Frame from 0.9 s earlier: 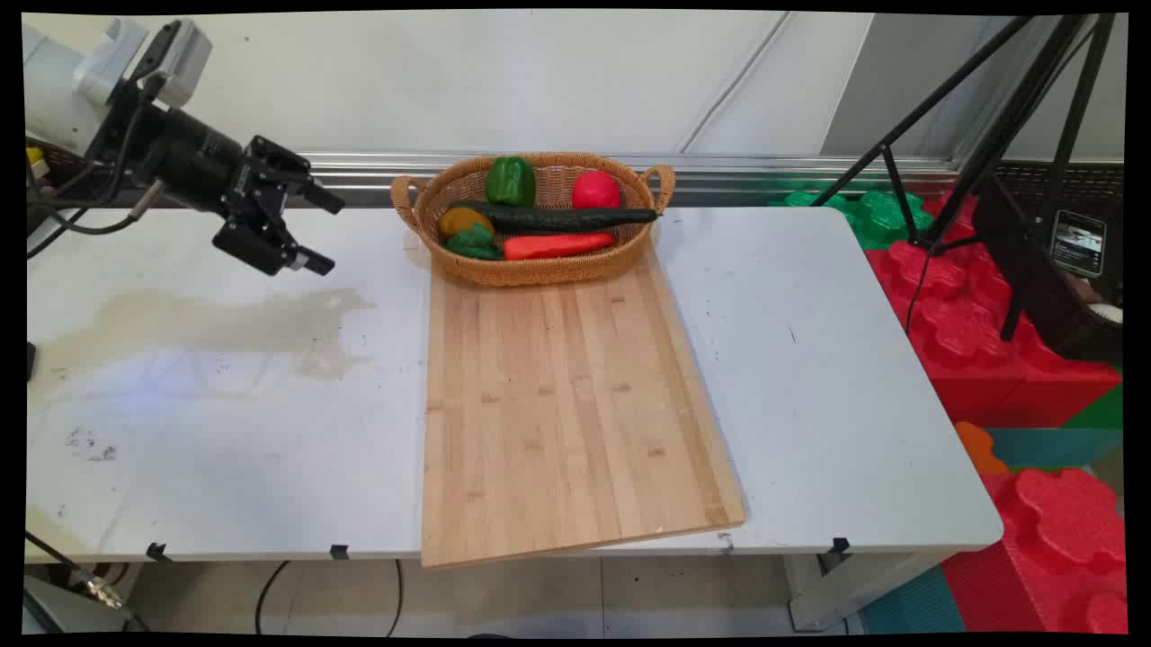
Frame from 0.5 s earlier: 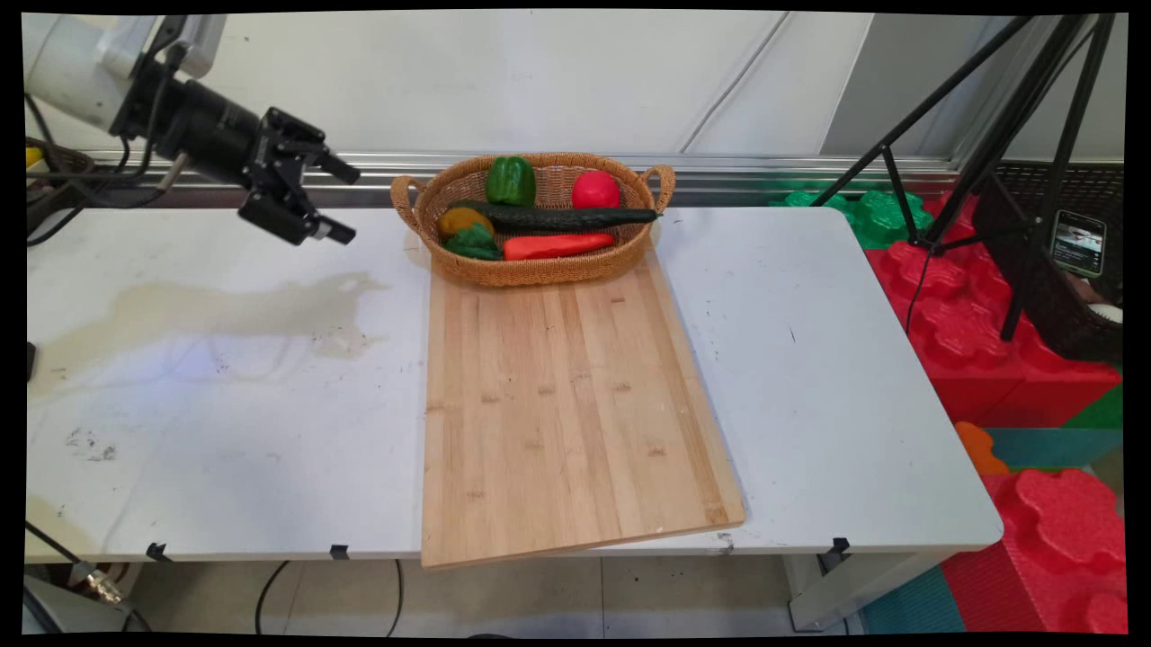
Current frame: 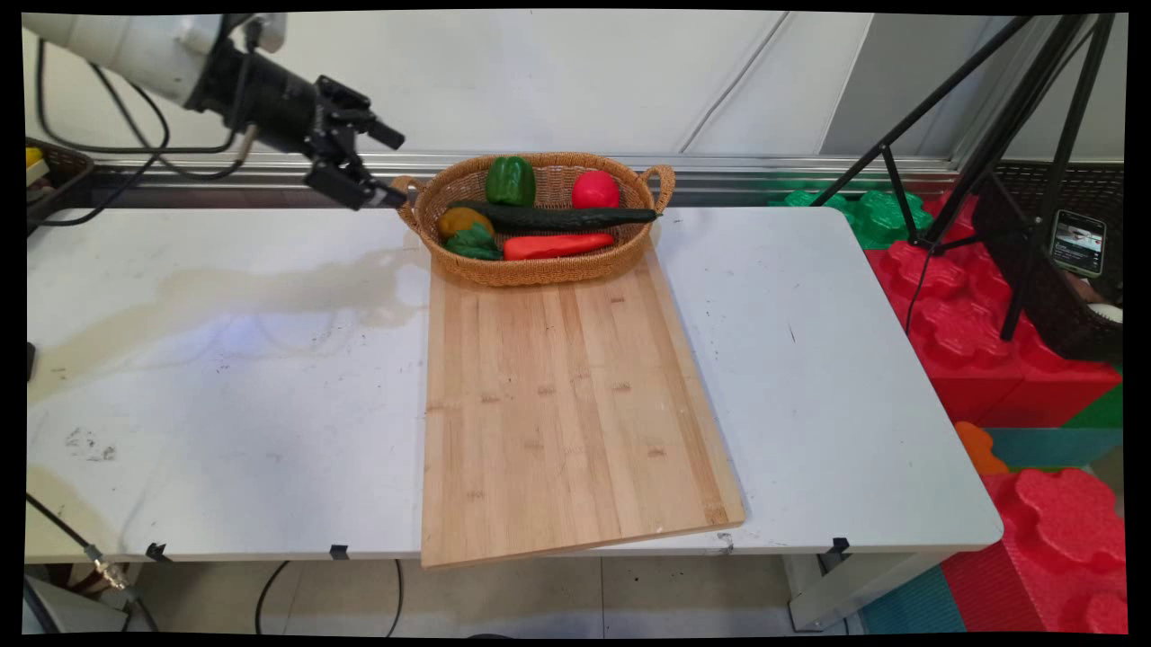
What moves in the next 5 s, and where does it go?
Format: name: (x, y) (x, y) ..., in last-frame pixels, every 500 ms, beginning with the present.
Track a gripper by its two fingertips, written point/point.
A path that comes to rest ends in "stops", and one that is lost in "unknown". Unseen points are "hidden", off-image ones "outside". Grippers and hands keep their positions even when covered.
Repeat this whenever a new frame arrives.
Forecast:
long dark green cucumber: (554, 217) (554, 217) (554, 217) (554, 217) (554, 217) (554, 217) (554, 216) (552, 212) (550, 208) (544, 192) (532, 160)
black two-finger gripper: (403, 201)/(401, 142) (450, 199)/(445, 141) (489, 214)/(486, 160) (515, 217)/(515, 166) (534, 221)/(537, 171) (542, 225)/(548, 177) (549, 227)/(556, 183) (551, 221)/(558, 191) (552, 216)/(559, 198) (548, 197)/(557, 181) (536, 165)/(545, 149)

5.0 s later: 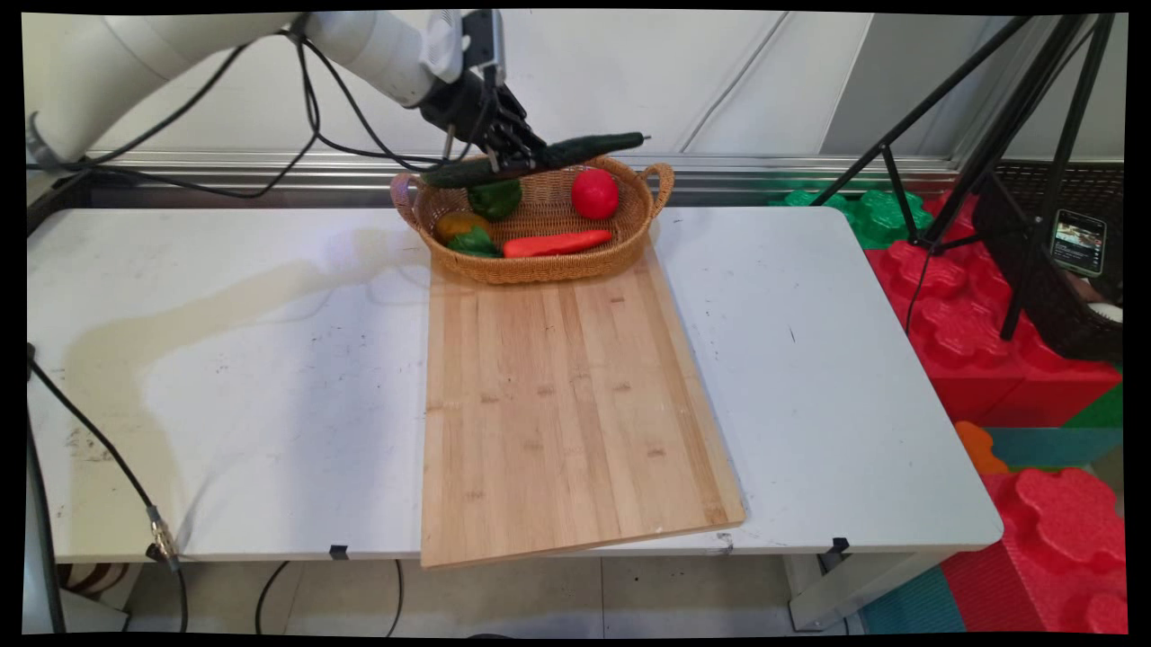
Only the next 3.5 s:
long dark green cucumber: (532, 160) (529, 149) (525, 149) (524, 201) (536, 279) (550, 355) (565, 403) (574, 428)
black two-finger gripper: (536, 165)/(545, 149) (530, 154)/(540, 139) (522, 155)/(534, 138) (522, 207)/(533, 190) (530, 286)/(541, 264) (544, 365)/(558, 340) (551, 409)/(572, 379) (547, 430)/(577, 388)

